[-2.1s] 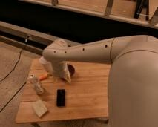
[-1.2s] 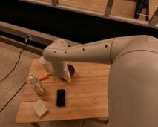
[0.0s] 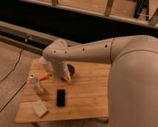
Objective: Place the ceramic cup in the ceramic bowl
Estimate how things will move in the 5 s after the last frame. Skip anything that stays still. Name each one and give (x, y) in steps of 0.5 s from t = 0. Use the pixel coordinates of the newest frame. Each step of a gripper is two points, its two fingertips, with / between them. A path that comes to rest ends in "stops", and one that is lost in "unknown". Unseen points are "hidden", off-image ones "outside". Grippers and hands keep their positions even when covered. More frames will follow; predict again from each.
white ceramic cup: (47, 65) (47, 65) (47, 65) (47, 65) (47, 65) (47, 65) (47, 65) (47, 65) (48, 65) (42, 58) (45, 54)
robot's right gripper: (55, 84)/(70, 82) (56, 80)/(71, 78) (52, 74)/(65, 69) (47, 65)/(59, 60) (44, 58)/(56, 54) (44, 56)/(56, 53) (45, 59)/(57, 56) (47, 65)/(58, 62) (51, 66)/(54, 65) (47, 58)/(48, 58) (51, 55)/(52, 54)

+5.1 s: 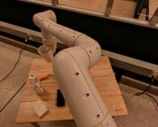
white ceramic cup: (46, 53) (53, 61) (58, 67) (61, 66) (62, 68) (63, 69) (63, 69) (65, 69) stops
robot's right gripper: (53, 55)/(54, 55) (59, 62)/(60, 61) (63, 67)/(64, 67) (67, 67)/(67, 67) (67, 69)/(68, 69) (68, 70)/(69, 69) (63, 71)/(72, 69) (62, 71)/(76, 67) (62, 70)/(76, 65) (60, 63)/(75, 58) (63, 61)/(79, 58)

